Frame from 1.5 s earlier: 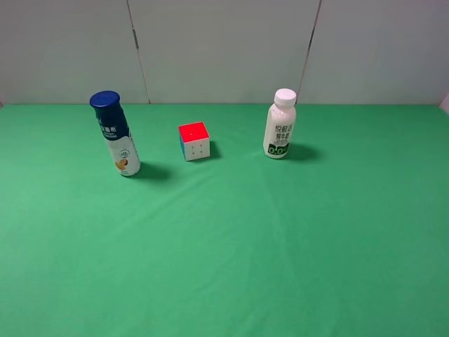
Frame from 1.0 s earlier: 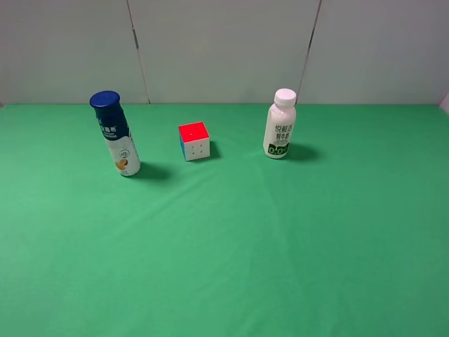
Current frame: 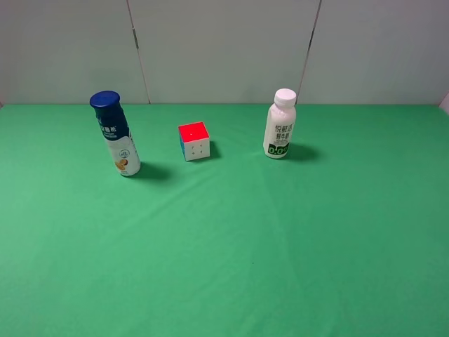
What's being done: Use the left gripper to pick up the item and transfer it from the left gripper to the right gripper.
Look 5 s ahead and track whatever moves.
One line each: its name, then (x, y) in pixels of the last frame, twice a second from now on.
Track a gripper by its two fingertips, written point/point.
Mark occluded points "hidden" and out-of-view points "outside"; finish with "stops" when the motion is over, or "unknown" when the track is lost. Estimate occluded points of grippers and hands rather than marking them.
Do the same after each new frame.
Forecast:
blue and white yogurt bottle: (117, 134) (117, 134) (117, 134) (117, 134) (117, 134) (117, 134) (118, 134) (119, 135) (119, 124) (142, 98) (202, 89)
left gripper: outside outside (0, 88)/(60, 74) (23, 98)/(81, 88) (53, 111)/(110, 107) (83, 125)/(138, 127) (98, 129)/(135, 132) (102, 129)/(131, 131) (102, 118)/(132, 120) (124, 93)/(155, 92) (182, 86)/(214, 79)

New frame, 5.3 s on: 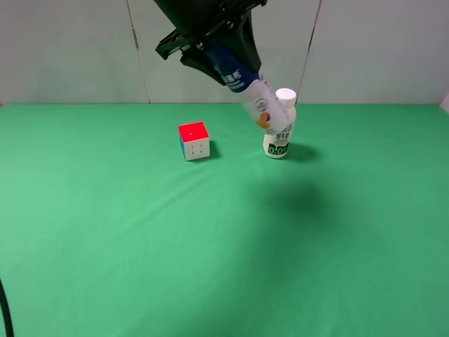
blue and white yogurt bottle: (246, 85) (284, 66) (289, 67) (286, 64) stops
left gripper: (224, 85)/(257, 70) (259, 68)/(294, 43) (265, 71)/(297, 41) (260, 69)/(288, 34) stops
right gripper: outside outside outside outside (402, 116)/(442, 105) (364, 107)/(404, 91) (316, 98)/(357, 75) (292, 108)/(338, 75) (277, 112)/(325, 74) (281, 105)/(321, 77) (285, 101)/(318, 79)

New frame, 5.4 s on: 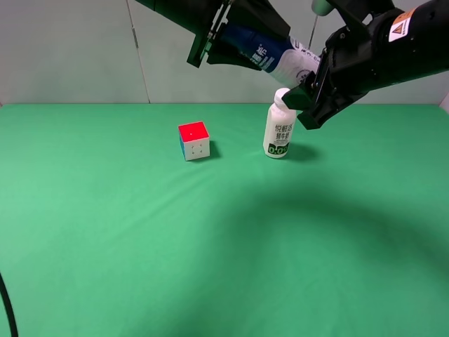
blue and white yogurt bottle: (284, 66) (287, 66) (289, 66) (291, 67) (291, 67) (291, 67) (291, 66) (292, 69) (293, 73) (294, 78) (320, 96)
left gripper: (260, 69)/(289, 32) (232, 59)/(253, 30) (205, 48)/(216, 29) (163, 31)/(169, 18) outside outside outside outside outside outside outside
right gripper: (284, 101)/(318, 79) (285, 103)/(319, 80) (286, 105)/(320, 81) (286, 107)/(321, 82) (286, 107)/(321, 82) (286, 107)/(320, 82) (285, 107)/(319, 82) (284, 110)/(320, 85) (285, 114)/(322, 89) (285, 118)/(323, 94) (308, 133)/(346, 109)

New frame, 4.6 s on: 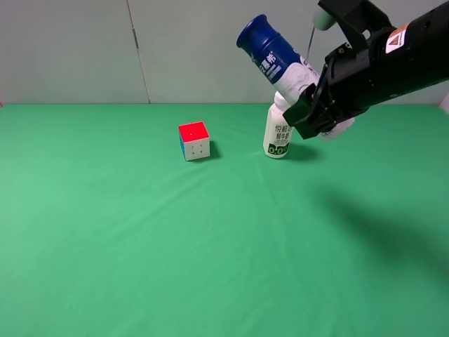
blue and white yogurt bottle: (294, 79) (324, 98) (353, 118) (368, 136) (364, 151) (361, 166) (355, 176) (351, 179) stops
right gripper: (286, 119)/(323, 94) (312, 135)/(349, 111) (338, 151)/(376, 128) (351, 165)/(389, 144) (349, 178)/(385, 161) (347, 190)/(381, 177) (343, 199)/(376, 187) (335, 199)/(377, 192) (347, 188)/(396, 182) (365, 174)/(419, 168) (383, 161)/(443, 154)

